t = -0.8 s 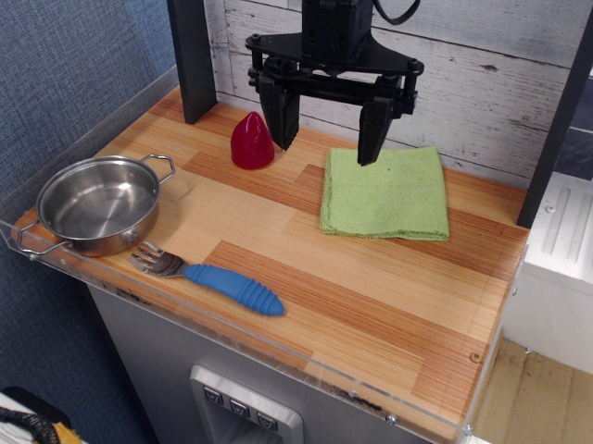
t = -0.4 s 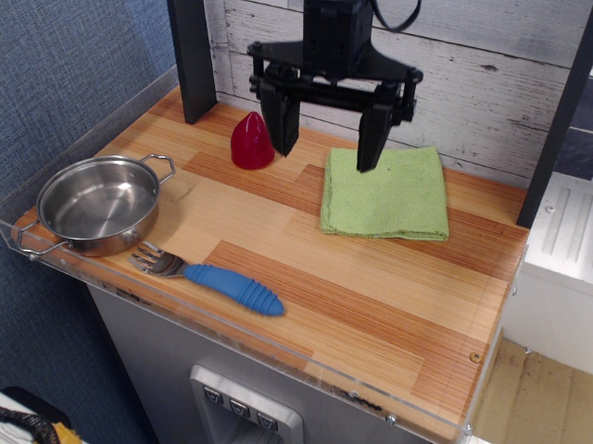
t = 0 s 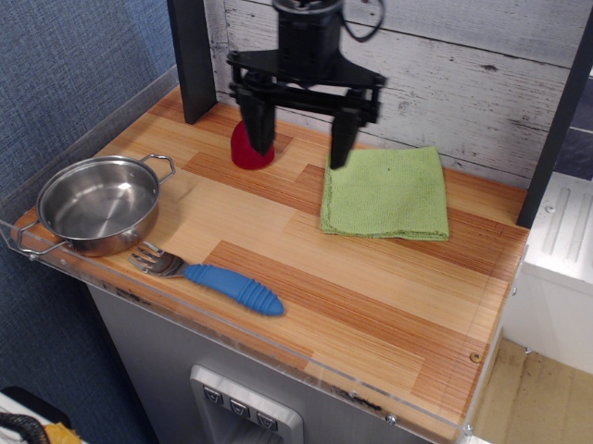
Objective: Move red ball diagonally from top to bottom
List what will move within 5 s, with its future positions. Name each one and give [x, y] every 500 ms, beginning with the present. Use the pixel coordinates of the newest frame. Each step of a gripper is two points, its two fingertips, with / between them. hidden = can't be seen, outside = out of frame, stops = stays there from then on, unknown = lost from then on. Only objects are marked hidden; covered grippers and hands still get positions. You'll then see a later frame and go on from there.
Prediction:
red cone-shaped toy: [252, 143] [252, 143] [252, 143] [252, 143] [247, 142] [244, 139] [223, 129] [234, 99] [281, 132] [333, 209] [369, 276]
black gripper: [262, 154]/[336, 168] [240, 137]/[307, 149] [217, 121]/[278, 131] [210, 127]/[267, 135] [216, 144]/[266, 150] [218, 149]/[264, 154] [196, 140]/[245, 145] [206, 113]/[259, 117] [249, 144]/[309, 150] [299, 220]/[363, 231] [333, 287]/[400, 304]

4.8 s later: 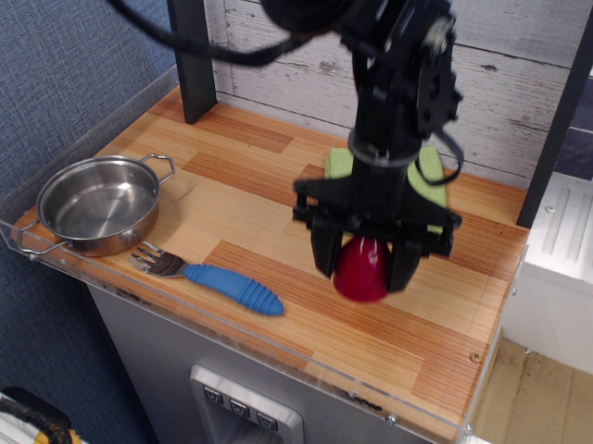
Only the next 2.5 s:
red cone-shaped toy: [363, 266] [377, 290] [391, 314] [397, 324] stops
black gripper: [328, 277]/[394, 292] [340, 302]/[409, 322] [351, 327]/[424, 352] [349, 318]/[428, 343] [352, 240]/[439, 257] [361, 192]/[458, 217]

